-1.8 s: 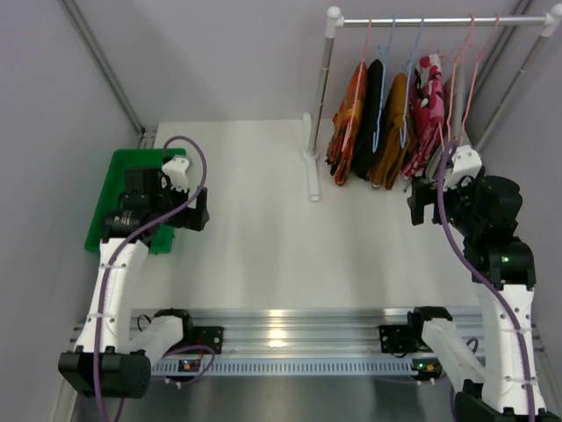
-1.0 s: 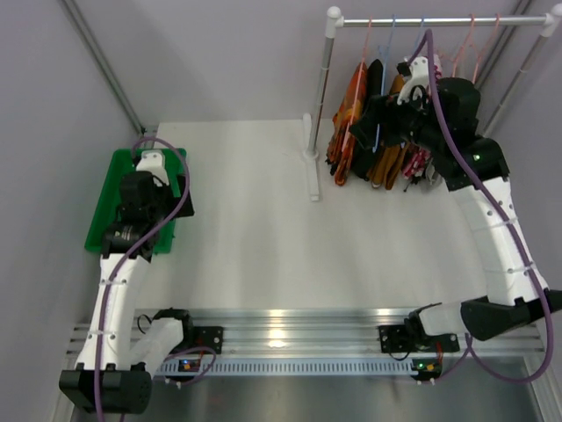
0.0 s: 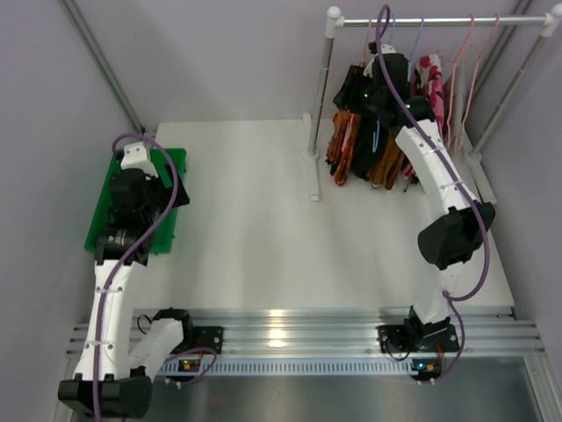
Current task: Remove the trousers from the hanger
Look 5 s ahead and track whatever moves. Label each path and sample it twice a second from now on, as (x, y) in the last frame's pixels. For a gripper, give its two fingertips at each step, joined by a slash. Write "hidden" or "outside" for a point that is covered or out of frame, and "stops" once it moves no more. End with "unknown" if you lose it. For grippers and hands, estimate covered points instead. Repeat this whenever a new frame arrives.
orange camouflage trousers: (347, 123) (343, 122) (342, 123) (347, 118) (355, 128) (343, 165) (285, 183) (282, 149) (270, 142) (263, 134) (264, 134)
pink wire hanger: (357, 88) (357, 86) (357, 82) (364, 75) (371, 90) (360, 130) (306, 136) (287, 106) (277, 94) (268, 83) (268, 83)
robot's left gripper: (148, 194)/(182, 186) (149, 193)/(183, 184) (151, 192)/(185, 184) (153, 192)/(186, 184) (153, 192)/(187, 184) (175, 201)/(207, 203) (179, 203)/(211, 208) (176, 149)/(210, 154) (219, 135)/(254, 144) (228, 136)/(262, 145) (245, 134)/(278, 144)
robot's right gripper: (335, 99)/(348, 102) (339, 96)/(339, 96) (338, 87)/(338, 87) (342, 78)/(342, 78) (351, 90)/(351, 90) (342, 144)/(342, 144) (290, 153)/(290, 153) (267, 117)/(267, 117) (257, 104)/(257, 104) (244, 90)/(244, 90) (245, 88)/(245, 88)

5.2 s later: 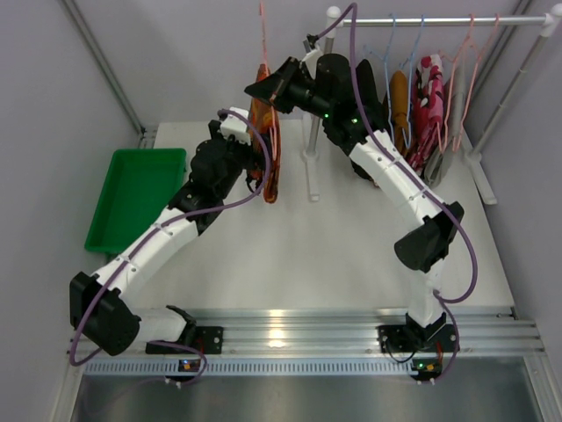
orange camouflage trousers: (264, 134) (270, 134) (261, 135) (267, 136) (252, 136) (249, 152) (231, 131) (155, 123) (64, 196) (74, 245) (98, 226)
pink wire hanger: (269, 84) (263, 87) (263, 86) (262, 89) (262, 88) (261, 105) (259, 114) (272, 140) (274, 139) (276, 141) (277, 143)
robot's left gripper: (242, 132)/(274, 141) (238, 126)/(269, 136) (235, 125)/(268, 136) (240, 122)/(263, 128) (249, 123)/(251, 124) (236, 123)/(238, 124) (209, 75)/(212, 75) (120, 58)/(123, 57) (50, 161)/(53, 160) (67, 213)/(69, 211) (105, 186)/(107, 186)
robot's right gripper: (245, 89)/(245, 89) (240, 93)/(240, 93) (240, 93)/(240, 93) (238, 95)/(238, 95) (243, 97)/(243, 97) (253, 115)/(253, 115) (263, 132)/(263, 132) (265, 150)/(265, 150) (264, 149)/(264, 149) (266, 152)/(266, 152) (266, 154)/(266, 154)

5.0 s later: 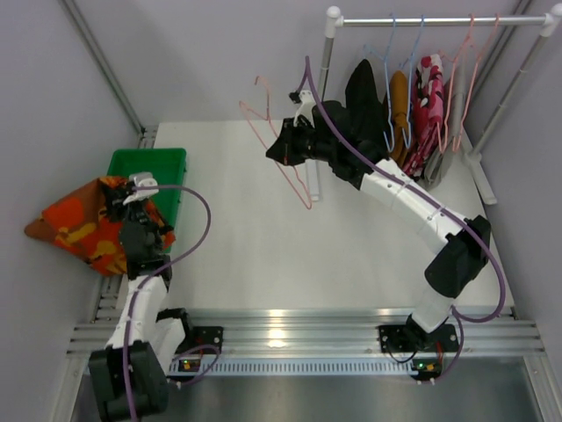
orange camouflage trousers: (99, 225) (126, 197) (148, 190) (154, 200) (153, 202) (129, 217) (129, 224) stops
pink wire hanger: (277, 143) (278, 149) (284, 150) (289, 146) (290, 147) (289, 141) (291, 139) (325, 133) (392, 122) (365, 86) (354, 72)
green plastic bin: (137, 200) (148, 186) (167, 180) (180, 185) (178, 185) (153, 189) (151, 196) stops
robot's left gripper: (105, 184)/(107, 183) (135, 145)/(137, 146) (178, 169)/(179, 170) (198, 182)/(198, 185) (190, 186)/(191, 187) (151, 195)/(154, 196) (146, 193)/(172, 204) (147, 140)/(180, 150) (159, 150)/(193, 158) (157, 151)/(192, 156) (157, 156)/(192, 160)
robot's right gripper: (266, 154)/(266, 154) (267, 161)/(267, 161) (277, 158)/(277, 158) (281, 158)/(281, 158) (281, 158)/(281, 158) (281, 152)/(281, 152) (282, 152)/(282, 152) (317, 144)/(317, 144) (381, 134)/(381, 134) (351, 85)/(351, 85) (337, 74)/(337, 74)

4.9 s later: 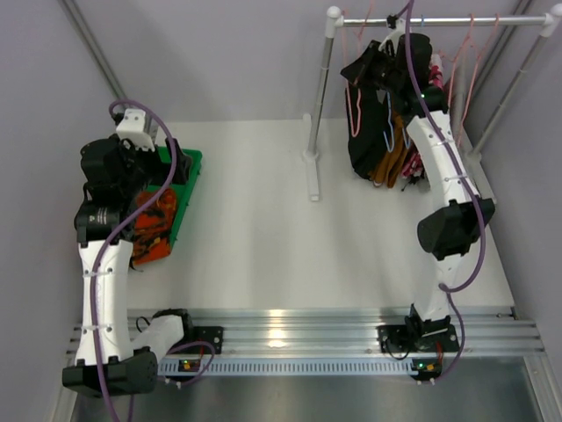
pink wire hanger: (355, 70) (353, 81) (348, 83) (343, 85) (348, 84) (354, 84) (350, 84) (353, 83) (350, 84) stops
robot's left gripper: (157, 155)/(192, 159) (158, 158)/(192, 161) (156, 158)/(191, 161) (155, 158)/(190, 161) (154, 162)/(189, 166) (156, 168)/(191, 171) stops
robot's right gripper: (341, 71)/(341, 71) (330, 92)/(332, 93) (325, 85)/(350, 88) (373, 67)/(395, 66) (363, 86)/(379, 89) (364, 84)/(380, 86) (381, 66)/(399, 66) (376, 81)/(392, 82) (376, 86)/(383, 87) (372, 93)/(372, 93) (377, 85)/(377, 85)

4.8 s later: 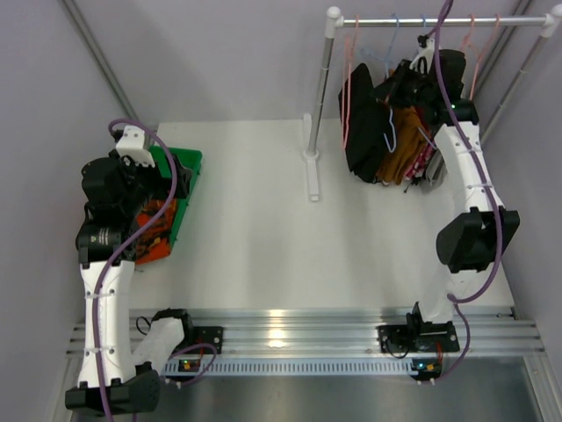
black trousers: (364, 123) (379, 110) (386, 138) (371, 185) (315, 222) (269, 210) (262, 151) (255, 145) (260, 142) (258, 147) (258, 156)
blue wire hanger: (384, 84) (405, 72) (416, 110) (402, 169) (343, 185) (289, 163) (268, 116) (262, 103) (262, 102) (261, 105) (264, 111)
robot's left gripper: (157, 168)/(192, 171) (156, 169)/(191, 172) (154, 170)/(190, 173) (153, 183)/(190, 186) (165, 209)/(200, 215) (175, 213)/(207, 224) (188, 181)/(217, 197) (238, 166)/(261, 195) (252, 149)/(277, 175) (255, 142)/(267, 150) (254, 136)/(254, 136)
robot's right gripper: (372, 91)/(372, 91) (387, 72)/(387, 72) (400, 106)/(400, 106) (395, 187)/(395, 187) (346, 214)/(346, 214) (285, 177)/(285, 177) (256, 123)/(256, 123) (251, 111)/(251, 111) (249, 111)/(249, 111) (249, 115)/(249, 115) (259, 117)/(259, 117)

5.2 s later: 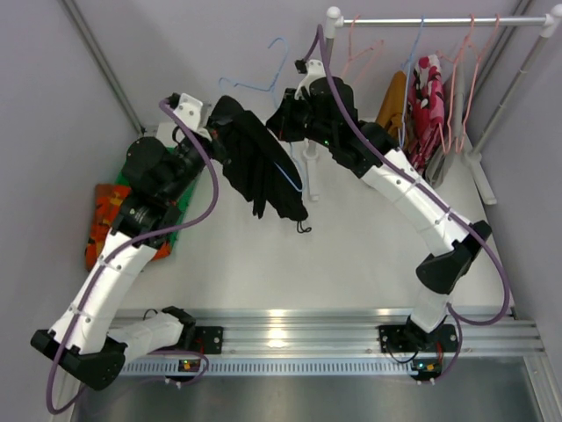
black trousers: (257, 160) (256, 153) (252, 149) (210, 113) (175, 108) (105, 100) (82, 97) (75, 96) (79, 99) (88, 118) (86, 114)
blue wire hanger: (266, 114) (269, 117) (275, 121) (283, 144) (282, 166) (275, 171) (266, 167) (249, 168) (217, 175) (216, 195) (234, 191)
robot's left gripper: (240, 116)/(240, 116) (224, 85)/(224, 85) (220, 94)/(220, 94) (154, 11)/(154, 11) outside outside outside outside outside outside outside
robot's right gripper: (268, 123)/(268, 123) (269, 127)/(269, 127) (271, 125)/(271, 125) (276, 150)/(276, 150) (284, 174)/(284, 174) (287, 177)/(287, 177) (280, 178)/(280, 178) (266, 174)/(266, 174) (231, 174)/(231, 174) (232, 195)/(232, 195) (254, 189)/(254, 189)

